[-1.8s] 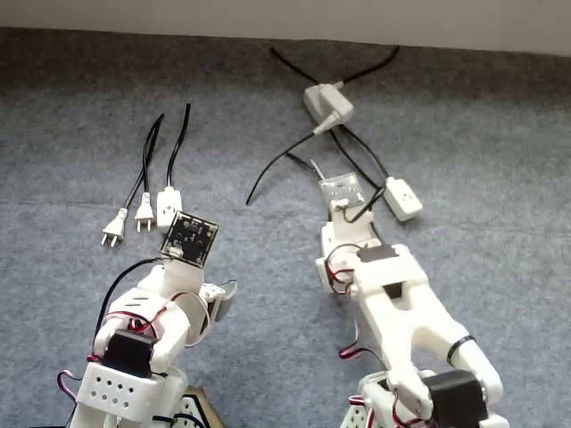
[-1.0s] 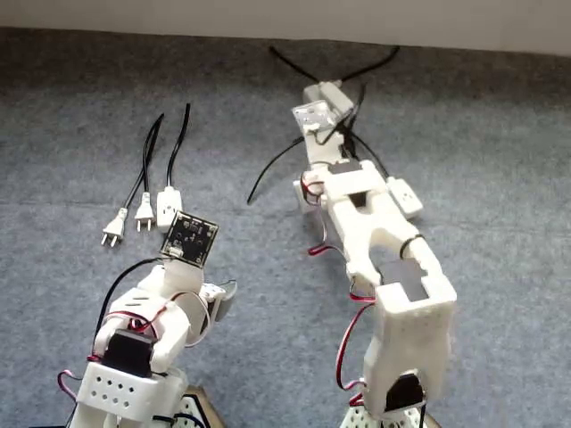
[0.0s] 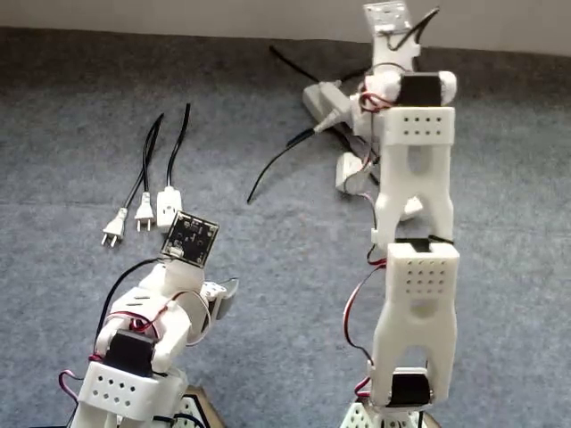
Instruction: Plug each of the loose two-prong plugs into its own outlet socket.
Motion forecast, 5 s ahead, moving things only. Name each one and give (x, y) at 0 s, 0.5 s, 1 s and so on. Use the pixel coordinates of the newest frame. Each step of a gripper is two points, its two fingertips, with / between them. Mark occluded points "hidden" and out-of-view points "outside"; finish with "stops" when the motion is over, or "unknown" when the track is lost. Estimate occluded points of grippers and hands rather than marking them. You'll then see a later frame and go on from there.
white right-angle plug with black cord: (352, 173) (352, 173) (352, 173) (354, 173) (354, 173) (354, 173) (361, 175) (363, 180) (347, 189) (335, 201) (323, 213)
white outlet socket with black cord: (402, 199) (402, 199) (401, 200) (398, 198) hidden hidden hidden (441, 223) (405, 266) (399, 277) (393, 287)
right gripper: (361, 141)/(401, 138) (426, 148)/(464, 150) (395, 179)/(431, 180) (383, 191)/(418, 188) (380, 197)/(411, 186) (384, 196)/(413, 184) (413, 199)/(440, 186) (431, 235)/(456, 219) (402, 278)/(428, 259) (404, 276)/(430, 256) (405, 273)/(433, 253)

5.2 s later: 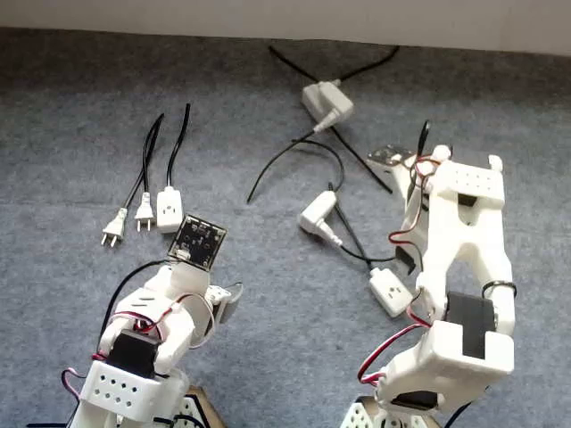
white outlet socket with black cord: (391, 292) (391, 292) (391, 292) (391, 292) (392, 292) (390, 293) (389, 295) (390, 298) (392, 299) (391, 300) (390, 305)
right gripper: (406, 272)/(434, 252) (397, 283)/(424, 263) (387, 294)/(414, 275) (384, 300)/(410, 280) (385, 301)/(410, 282) (384, 303)/(409, 284) (383, 306)/(408, 287) (383, 309)/(408, 288) (388, 285)/(413, 268) (401, 298)/(425, 281) (407, 290)/(433, 279)

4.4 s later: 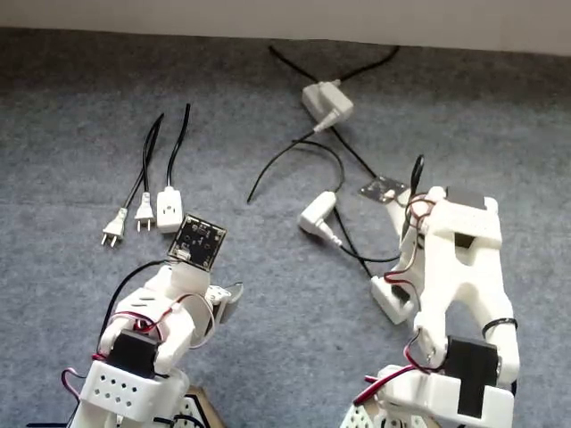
white outlet socket with black cord: (392, 299) (390, 304) (389, 309) (388, 313) (386, 313) (385, 314) (385, 314) (385, 314) (385, 318) stops
white two-prong plug with long neck: (114, 227) (114, 227) (114, 227) (114, 227) (114, 227) (114, 227) (114, 227) (113, 227) (101, 217) hidden hidden
left gripper: (241, 284)/(204, 271) (240, 280)/(201, 269) (238, 276)/(199, 267) (224, 267)/(184, 262) (160, 241)/(122, 243) (112, 220)/(76, 226) (125, 222)/(90, 220) (121, 229)/(103, 223) (107, 219)/(94, 213) (156, 194)/(142, 187) (220, 165)/(207, 158)
right gripper: (400, 300)/(424, 282) (406, 291)/(431, 280) (412, 283)/(439, 278) (412, 279)/(441, 279) (389, 292)/(418, 292) (371, 303)/(400, 302) (371, 305)/(400, 303) (371, 305)/(400, 303) (369, 306)/(398, 305) (393, 282)/(423, 283) (423, 252)/(456, 255)

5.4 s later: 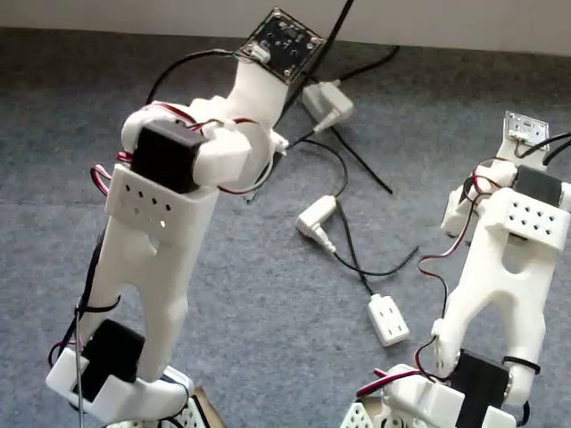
white two-prong plug with long neck: hidden (310, 103) (353, 97) (306, 133) (357, 144) (376, 169) (366, 189) (357, 208) (356, 211) (370, 212) (368, 214)
left gripper: (275, 150)/(261, 142) (323, 99)/(305, 93) (365, 90)/(347, 86) (316, 124)/(298, 124) (365, 133)/(349, 131) (384, 157)/(367, 155) (375, 177)/(357, 175) (366, 197)/(348, 194) (364, 198)/(345, 196) (379, 198)/(361, 196) (371, 212)/(354, 207)
right gripper: (447, 234)/(482, 239) (460, 210)/(494, 222) (390, 244)/(429, 244) (393, 248)/(431, 243) (374, 243)/(408, 241) (352, 244)/(371, 228) (352, 250)/(372, 223) (352, 256)/(373, 218) (355, 257)/(374, 220) (357, 259)/(380, 234) (353, 252)/(373, 228)

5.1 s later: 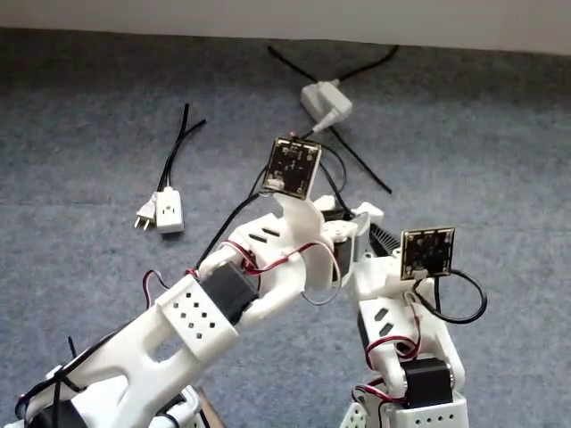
white outlet socket with black cord: hidden hidden hidden (388, 320) (388, 320) (382, 319) (380, 318) (380, 318) (379, 319) (378, 319) (371, 320)
white two-prong plug with long neck: (367, 214) (347, 171) (316, 195) (285, 219) (270, 233) stops
left gripper: (368, 215)/(351, 210) (349, 176)/(332, 170) (321, 197)/(304, 192) (293, 219)/(277, 213) (279, 232)/(263, 226) stops
right gripper: (352, 251)/(371, 226) (359, 251)/(368, 234) (376, 285)/(400, 269) (394, 319)/(432, 303) (400, 334)/(438, 314) (396, 336)/(435, 315) (414, 320)/(453, 307) (420, 307)/(459, 301) (391, 320)/(428, 310) (361, 333)/(398, 318) (357, 341)/(389, 324)

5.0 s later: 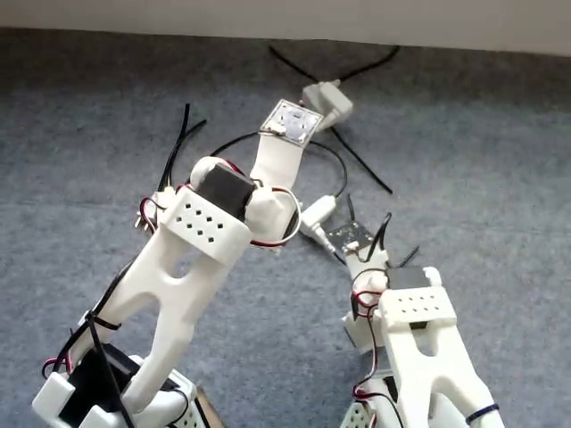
white right-angle plug with black cord: (318, 221) (316, 221) (307, 216) (298, 211) (295, 203) (303, 199) (312, 204) (313, 206) stops
white outlet socket with black cord: (371, 320) (368, 321) (341, 297) (315, 272) (307, 254) (306, 250) (306, 250) (306, 250) (306, 250) (305, 252) (301, 258)
white two-prong plug with long neck: (274, 232) (260, 219) (251, 214) (242, 208) (240, 207) (243, 208) (257, 214) (291, 236) (301, 243) hidden (294, 244)
left gripper: (283, 231)/(267, 226) (269, 217)/(252, 213) (260, 211)/(244, 208) (251, 205)/(235, 203) (249, 204)/(233, 202) (252, 206)/(236, 203) (265, 210)/(249, 210) (299, 232)/(283, 233) (312, 241)/(296, 241) (314, 245)/(299, 243) (306, 244)/(291, 241)
right gripper: (357, 341)/(389, 324) (355, 337)/(385, 321) (328, 312)/(357, 300) (301, 287)/(329, 278) (292, 263)/(322, 262) (297, 223)/(338, 235) (373, 230)/(407, 246) (388, 240)/(420, 257) stops

